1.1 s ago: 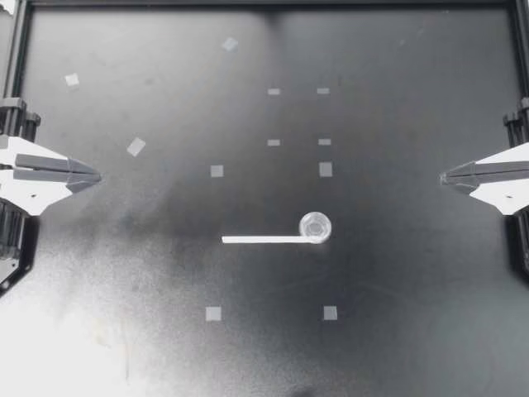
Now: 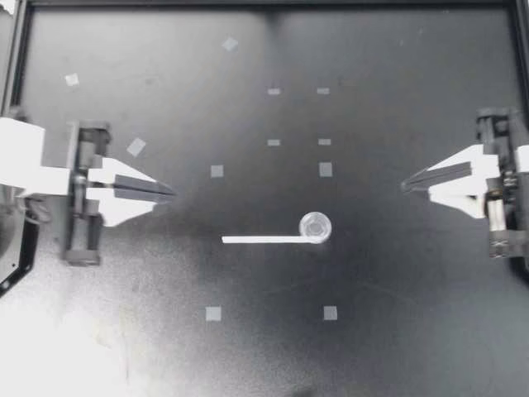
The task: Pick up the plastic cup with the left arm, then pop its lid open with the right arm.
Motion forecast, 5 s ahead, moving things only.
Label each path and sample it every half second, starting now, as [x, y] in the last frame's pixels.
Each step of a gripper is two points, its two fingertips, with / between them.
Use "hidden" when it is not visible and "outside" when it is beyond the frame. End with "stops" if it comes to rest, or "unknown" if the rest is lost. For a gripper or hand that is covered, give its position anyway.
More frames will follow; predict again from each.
clear plastic cup: [315, 227] [315, 227] [315, 227] [315, 227] [315, 227] [315, 227] [315, 227] [313, 227] [307, 228] [307, 229] [299, 213]
clear round plastic lid: [315, 227] [315, 227] [315, 227] [315, 227] [315, 227] [315, 227] [315, 227] [315, 228] [317, 229] [317, 230] [308, 213]
robot's left gripper: [161, 191]/[160, 194] [197, 192]/[196, 217] [230, 203]/[230, 229] [255, 208]/[256, 242] [273, 211]/[274, 247] [284, 204]/[287, 244] [293, 203]/[296, 243] [297, 203]/[299, 243] [298, 203]/[301, 243] [298, 205]/[301, 241] [298, 216]/[299, 236]
robot's right gripper: [418, 179]/[418, 179] [380, 204]/[380, 203] [362, 219]/[362, 219] [337, 227]/[337, 227] [329, 229]/[329, 229] [331, 228]/[331, 228] [331, 223]/[331, 223] stops

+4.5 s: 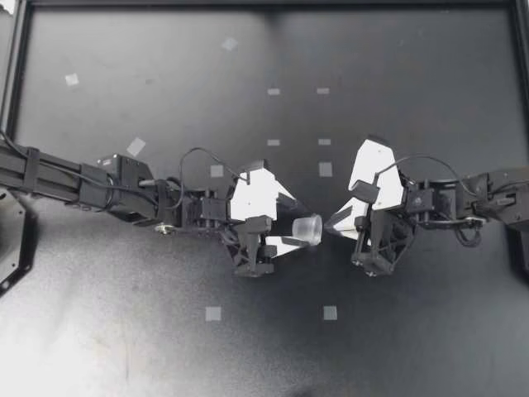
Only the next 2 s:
clear plastic cup: [307, 229] [299, 213] [292, 196] [279, 172] [287, 176]
clear round plastic lid: [317, 230] [308, 213] [299, 195] [281, 170] [246, 221]
robot's left gripper: [298, 205]/[301, 241] [298, 216]/[299, 236] [280, 187]/[281, 205] [262, 162]/[264, 181] [271, 168]/[273, 187]
robot's right gripper: [331, 221]/[331, 221] [330, 220]/[330, 220] [374, 195]/[374, 179] [332, 192]/[315, 182] [361, 198]/[327, 170]

